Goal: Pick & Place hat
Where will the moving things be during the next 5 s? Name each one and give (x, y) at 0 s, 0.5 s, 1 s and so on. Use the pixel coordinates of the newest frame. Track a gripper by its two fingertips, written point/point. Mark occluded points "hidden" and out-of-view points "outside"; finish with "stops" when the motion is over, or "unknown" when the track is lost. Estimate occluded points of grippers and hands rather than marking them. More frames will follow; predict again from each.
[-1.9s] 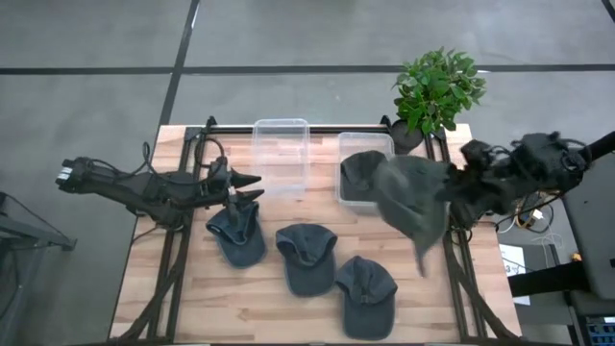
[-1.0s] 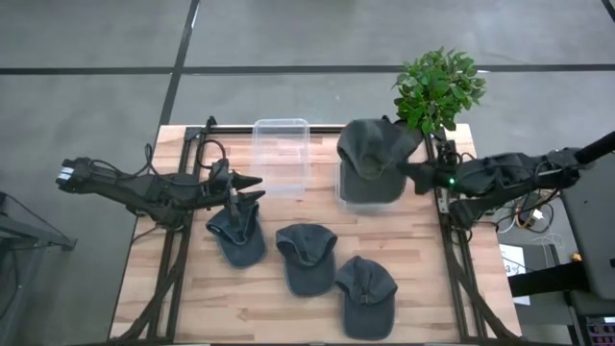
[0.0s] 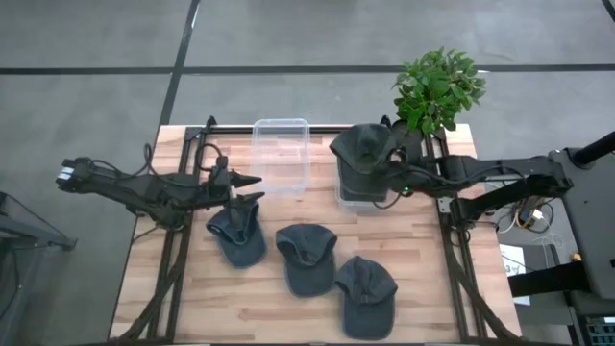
robot's right gripper: (386, 163)/(386, 163) (383, 167)/(384, 167) (380, 172)/(386, 171) (388, 179)/(393, 178) (388, 178)/(390, 177) (383, 176)/(386, 175) (378, 181)/(381, 179) (398, 240)/(398, 238) (424, 281)/(425, 279) (413, 298)/(418, 290) (400, 310)/(410, 303)

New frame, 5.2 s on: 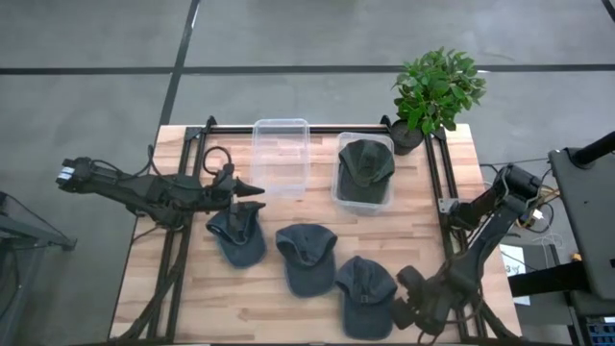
blue baseball cap: (367, 297) (367, 297) (367, 297) (368, 296) (365, 287) (363, 264) (361, 240) (357, 219) (343, 204) (328, 189) (316, 180)
robot's left gripper: (264, 191)/(265, 203) (264, 192)/(265, 204) (264, 193)/(265, 205) (264, 193)/(265, 205) (264, 193)/(265, 205) (264, 193)/(265, 205) (268, 196)/(270, 208) (273, 198)/(274, 209) (277, 199)/(278, 209) (286, 197)/(287, 210) (292, 191)/(295, 202)
robot's right gripper: (397, 313)/(408, 306) (387, 308)/(399, 302) (380, 304)/(389, 301) (386, 299)/(386, 299) (381, 281)/(381, 281) (386, 259)/(386, 259) (388, 256)/(388, 256) (366, 223)/(366, 222) (350, 205)/(350, 205) (343, 190)/(343, 190) (335, 191)/(335, 191)

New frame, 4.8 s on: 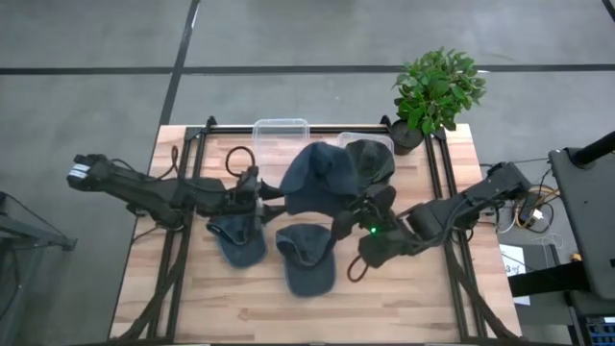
blue baseball cap: (320, 180) (309, 180) (308, 179) (300, 166) (294, 156) (290, 145) (287, 136) (287, 133) (289, 136) (292, 138) (286, 136)
robot's left gripper: (290, 193)/(292, 205) (293, 190)/(295, 196) (294, 190)/(294, 190) (289, 181)/(290, 181) (282, 174)/(282, 174) (283, 161)/(283, 161) (275, 150)/(275, 150) (272, 144)/(272, 144) (263, 142)/(263, 142) (273, 148)/(273, 148) (277, 142)/(277, 142)
robot's right gripper: (342, 189)/(342, 189) (333, 192)/(333, 192) (331, 196)/(331, 196) (330, 204)/(336, 197) (357, 203)/(364, 193) (383, 209)/(387, 200) (393, 212)/(394, 205) (401, 218)/(401, 214) stops

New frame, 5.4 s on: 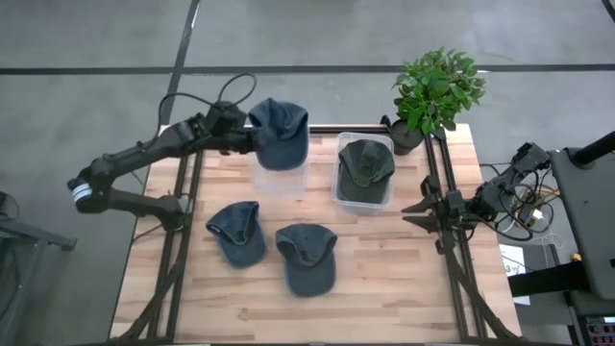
blue baseball cap: (281, 134) (286, 143) (286, 143) (284, 142) (284, 145) (283, 146) (283, 151) (282, 160) stops
robot's left gripper: (266, 142)/(267, 142) (273, 152)/(273, 152) (271, 150)/(271, 150) (269, 148)/(271, 148) (264, 152)/(270, 151) (264, 153)/(270, 152) (260, 144)/(266, 145) (256, 134)/(262, 135) (229, 188)/(236, 189) (213, 241)/(220, 242) (215, 244)/(222, 245)

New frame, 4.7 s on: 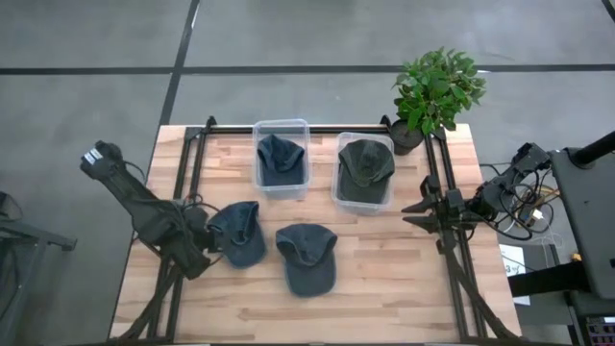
blue baseball cap: (237, 234) (237, 234) (237, 234) (236, 234) (234, 235) (241, 239) (234, 227) (237, 210) (250, 193) (252, 186) (242, 186)
robot's left gripper: (214, 243)/(221, 243) (214, 244)/(224, 245) (216, 245)/(230, 245) (218, 241)/(231, 239) (222, 241)/(229, 240) (230, 240)/(230, 240) (214, 226)/(214, 226) (218, 217)/(218, 217) (242, 193)/(242, 193) (242, 190)/(242, 190) (238, 190)/(238, 190)

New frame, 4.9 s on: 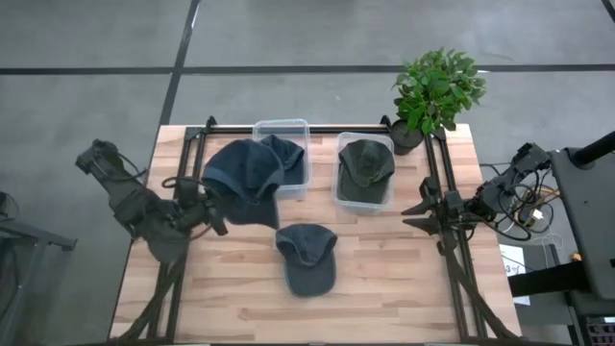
blue baseball cap: (244, 183) (234, 201) (231, 207) (254, 161) (274, 132) (282, 136) (283, 148) (282, 151) stops
robot's left gripper: (240, 189)/(240, 189) (237, 211)/(237, 211) (238, 195)/(238, 195) (253, 168)/(253, 168) (264, 129)/(264, 129) (270, 140)/(270, 140) (267, 149)/(267, 149) (267, 151)/(268, 151) (270, 152)/(271, 151) (267, 154)/(271, 153) (268, 141)/(275, 141)

